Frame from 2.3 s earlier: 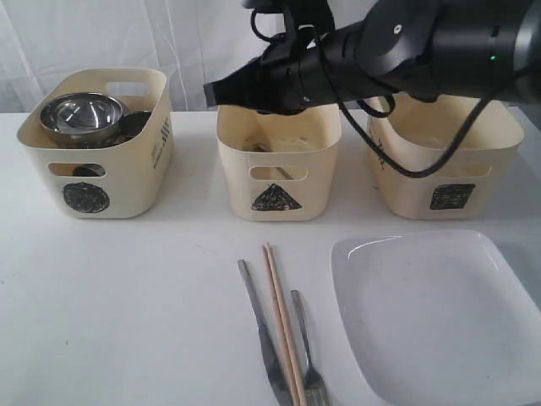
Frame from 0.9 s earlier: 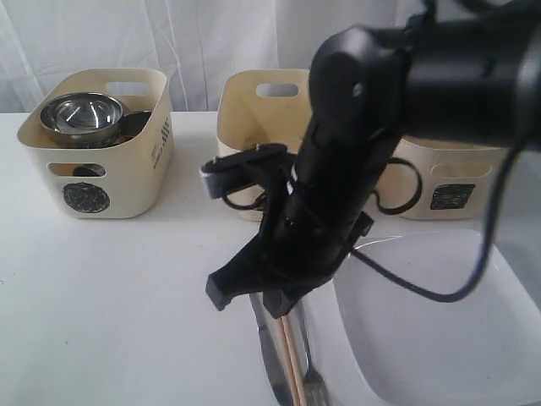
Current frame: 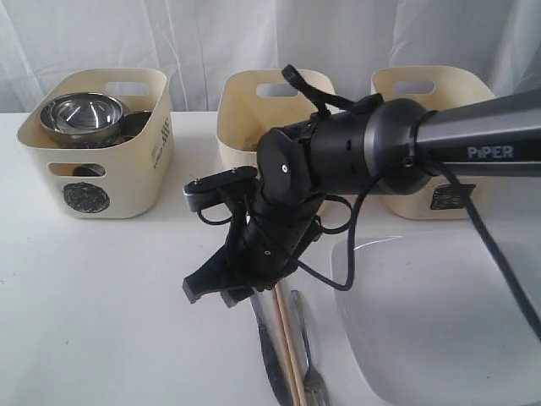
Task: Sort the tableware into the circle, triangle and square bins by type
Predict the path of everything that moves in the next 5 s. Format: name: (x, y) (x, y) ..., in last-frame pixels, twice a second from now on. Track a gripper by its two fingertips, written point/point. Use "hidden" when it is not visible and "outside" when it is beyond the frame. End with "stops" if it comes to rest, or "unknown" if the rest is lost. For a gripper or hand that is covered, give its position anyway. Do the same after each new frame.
metal table knife: (265, 338) (266, 340) (247, 342) (229, 333) (222, 309) (214, 285) (225, 177) (244, 86) (257, 106) (264, 123) (265, 145)
wooden chopstick: (281, 328) (288, 328) (297, 328) (303, 328) stops
wooden chopstick: (286, 327) (295, 327) (306, 325) (313, 324) stops
metal fork: (309, 358) (311, 358) (329, 352) (341, 347) stops
robot's right gripper: (225, 300)/(255, 284) (238, 314)/(268, 299) (234, 327)/(243, 324) (212, 333)/(221, 330) (218, 342)/(227, 338) (207, 304)/(217, 300) (178, 101)/(189, 100) (263, 10)/(272, 12) (264, 61)/(272, 61) (259, 60)/(276, 59) (283, 207)/(299, 203)

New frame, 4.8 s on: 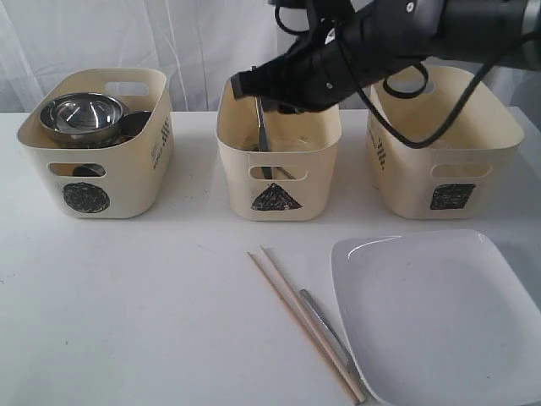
metal table knife: (262, 131) (270, 167) stops
wooden chopstick: (303, 328) (303, 328) (303, 328) (303, 328) (286, 323) (243, 310) (198, 91) (249, 21) (288, 86) (286, 164) (286, 164)
robot's right gripper: (264, 111)/(279, 109) (291, 318)/(308, 309) (297, 330)/(319, 314) (280, 330)/(309, 309) (291, 347)/(305, 336) (248, 325)/(253, 323) (197, 102)/(203, 101) (249, 24)/(255, 25) (284, 70)/(297, 72) (269, 62)/(291, 66) (241, 215)/(242, 214)

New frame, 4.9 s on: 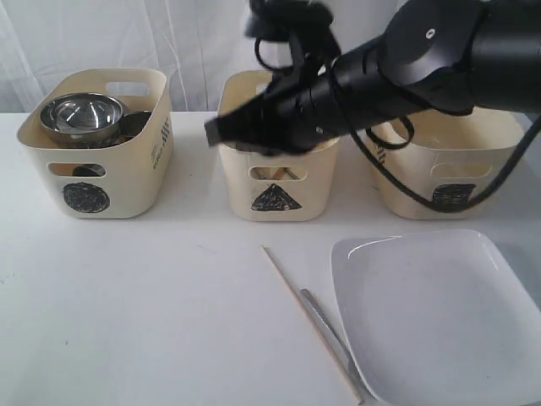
wooden chopstick: (313, 324) (313, 324) (313, 324) (313, 324) (310, 324) (301, 296) (267, 157) (244, 51) (267, 73) (263, 136) (260, 151)
metal fork: (341, 347) (341, 347) (341, 347) (341, 347) (349, 345) (354, 343) stops
robot's right gripper: (238, 152)/(238, 152) (309, 303)/(309, 303) (282, 333)/(311, 312) (301, 328)/(329, 310) (292, 335)/(316, 318) (293, 326)/(298, 323) (210, 207)/(216, 206) outside (266, 74)/(276, 75) (261, 89)/(281, 89) (273, 130)/(274, 130)

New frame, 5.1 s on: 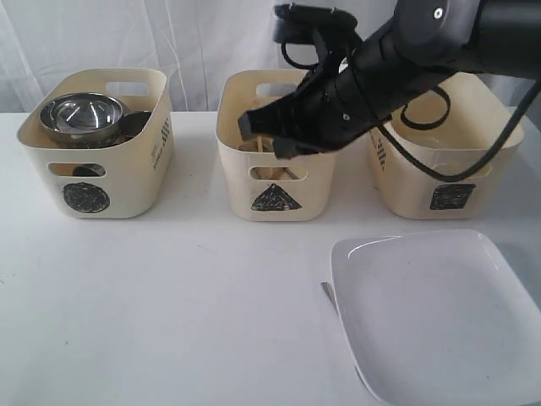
metal fork: (354, 343) (354, 343) (354, 343) (354, 343) (354, 343) (353, 342) (366, 341) (320, 340) (292, 166) (324, 69) (306, 82)
white square plate: (443, 318) (443, 318) (443, 318) (443, 318) (446, 318) (463, 320) (470, 320) stops
robot's right gripper: (279, 153)/(279, 153) (315, 284)/(316, 284) (294, 290)/(322, 276) (312, 293)/(341, 280) (289, 293)/(315, 283) (314, 302)/(341, 291) (338, 315)/(344, 312) (292, 305)/(299, 304) (263, 124)/(271, 123) (342, 15)/(351, 16) (295, 45)/(306, 44)

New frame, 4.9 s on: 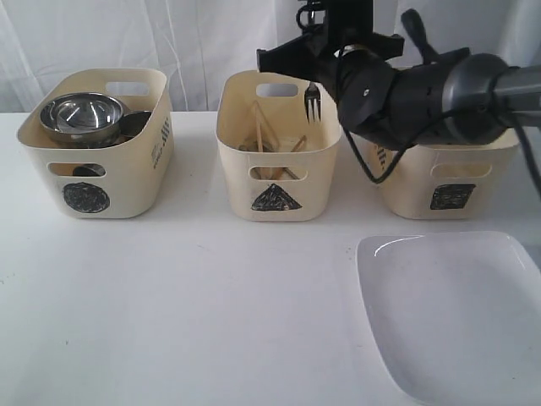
metal fork: (312, 66) (282, 144) (283, 155) (284, 165) stops
robot's right gripper: (303, 37)/(311, 36) (276, 56)/(300, 54) (270, 94)/(270, 94) outside outside outside outside (499, 244)/(499, 244) (511, 237)/outside (514, 267)/outside (482, 259)/(504, 253)

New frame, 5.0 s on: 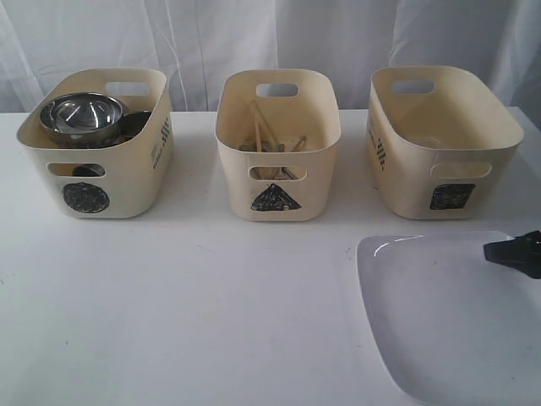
white square plate: (469, 320) (444, 350) (420, 364) (406, 355) (407, 365) (405, 370) (404, 364) (406, 348) (418, 314) (425, 283) (422, 300)
robot's right gripper: (482, 259)/(504, 253) (460, 284)/(466, 278) (431, 267)/(434, 265) (417, 256)/(420, 253) (411, 285)/(421, 275) (397, 292)/(404, 281) (409, 246)/(411, 245) (411, 243)/(412, 241) (426, 200)/(427, 198) (441, 159)/(443, 157) (440, 188)/(441, 186)

